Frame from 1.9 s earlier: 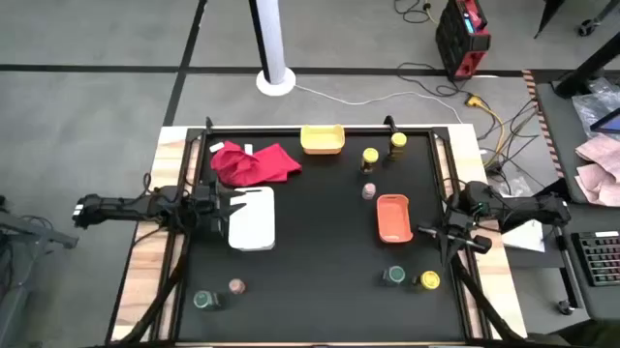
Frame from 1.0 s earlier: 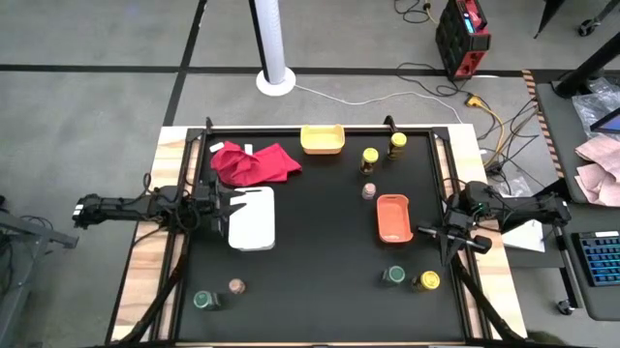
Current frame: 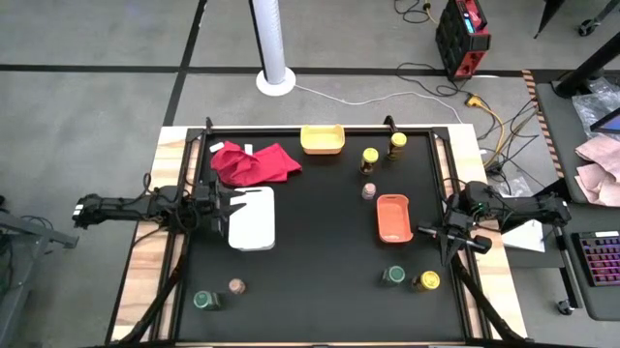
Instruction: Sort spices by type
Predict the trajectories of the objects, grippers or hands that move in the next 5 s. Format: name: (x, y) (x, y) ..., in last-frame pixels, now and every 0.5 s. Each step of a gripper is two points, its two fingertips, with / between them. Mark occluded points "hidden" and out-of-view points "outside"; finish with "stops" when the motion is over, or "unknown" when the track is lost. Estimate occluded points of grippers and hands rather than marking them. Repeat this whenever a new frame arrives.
left gripper: (246, 192)/(246, 204) (246, 192)/(246, 204) (246, 192)/(246, 204) (246, 192)/(246, 204) (246, 192)/(246, 204) (246, 192)/(246, 204) (246, 192)/(246, 204) (246, 192)/(246, 204) (242, 189)/(242, 199) stops
right gripper: (444, 269)/(446, 269) (444, 269)/(446, 269) (444, 269)/(446, 269) (444, 269)/(446, 269) (444, 269)/(446, 269) (444, 269)/(446, 269) (444, 269)/(446, 269) (447, 271)/(449, 271) (429, 251)/(432, 252) (404, 223)/(406, 225) (406, 218)/(408, 220)

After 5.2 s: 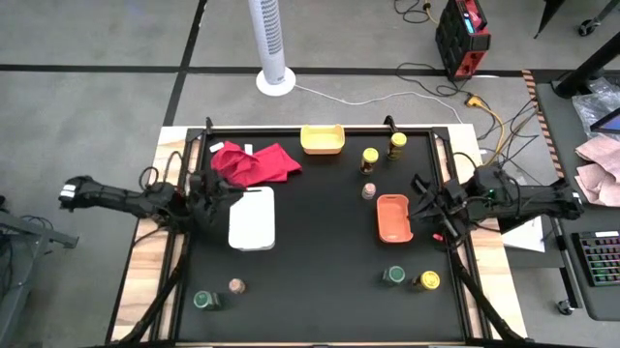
left gripper: (247, 189)/(243, 195) (233, 238)/(225, 244) (233, 291)/(219, 300) (242, 298)/(226, 309) (247, 301)/(233, 314) (251, 305)/(235, 318) (252, 303)/(233, 316) (248, 295)/(228, 308) (244, 288)/(225, 299) (243, 286)/(230, 295) (249, 280)/(237, 289)
right gripper: (407, 216)/(409, 218) (396, 217)/(398, 220) (395, 217)/(396, 219) (394, 217)/(395, 220) (394, 218)/(395, 221) (390, 219)/(391, 222) (384, 222)/(385, 225) stops

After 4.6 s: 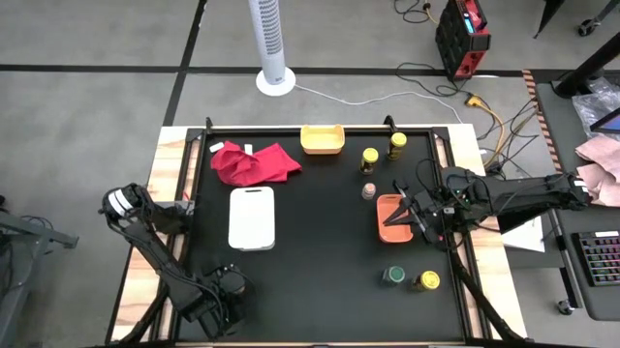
left gripper: (243, 286)/(231, 294) (251, 279)/(239, 288) (258, 272)/(247, 281) (263, 251)/(254, 261) (263, 218)/(258, 230) (265, 209)/(261, 221) (269, 208)/(265, 219) (271, 205)/(268, 217) (272, 202)/(269, 214) stops

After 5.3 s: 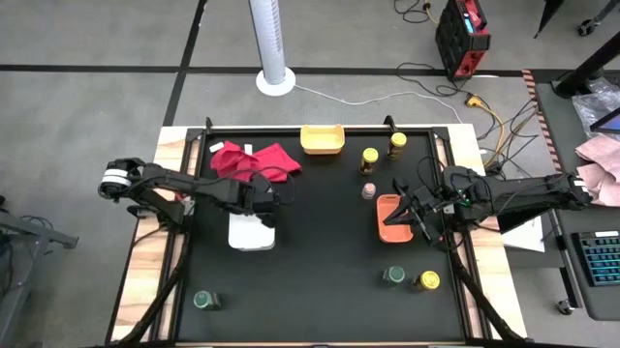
left gripper: (271, 198)/(268, 210) (268, 197)/(266, 209) (266, 197)/(264, 209) (266, 197)/(264, 209) (266, 198)/(264, 209) (265, 198)/(264, 210) (264, 198)/(263, 210) (264, 195)/(263, 212) (266, 187)/(265, 208) (275, 177)/(274, 196) (273, 188)/(275, 205)

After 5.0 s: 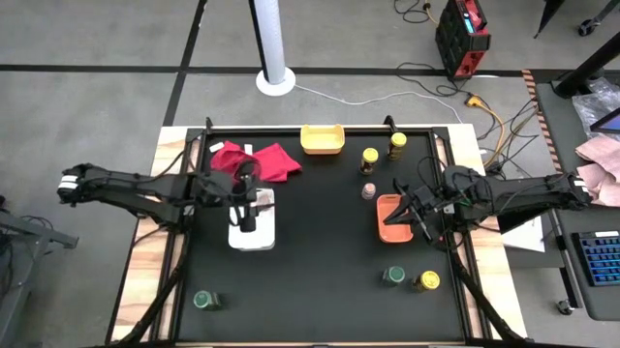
left gripper: (273, 188)/(275, 205) (274, 201)/(275, 217) (266, 190)/(270, 206) (260, 188)/(266, 200) (255, 181)/(263, 193) stops
right gripper: (383, 220)/(384, 223) (357, 201)/(358, 204) (341, 186)/(342, 189) (360, 170)/(356, 183) (377, 160)/(370, 179) (382, 152)/(372, 171) (380, 148)/(369, 168) (375, 150)/(365, 169) (374, 152)/(364, 170) stops

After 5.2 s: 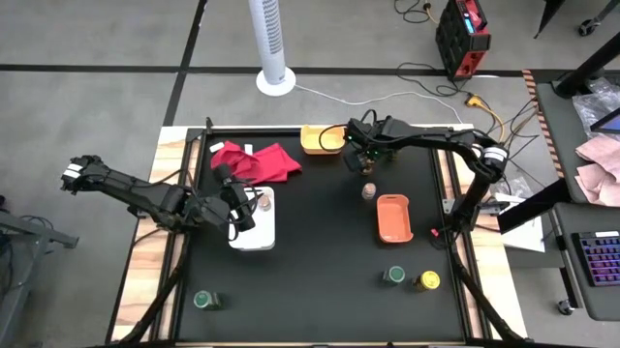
yellow-lidded spice jar: (367, 160) (357, 158) (346, 180) hidden hidden hidden hidden hidden hidden hidden (389, 205)
right gripper: (370, 155)/(363, 167) (360, 152)/(355, 164) (349, 177)/(350, 191) (368, 196)/(372, 209) (387, 199)/(392, 211) (395, 197)/(400, 210) (391, 199)/(396, 212) (388, 199)/(392, 212) (387, 199)/(391, 212) (387, 197)/(392, 215) (385, 190)/(390, 211)

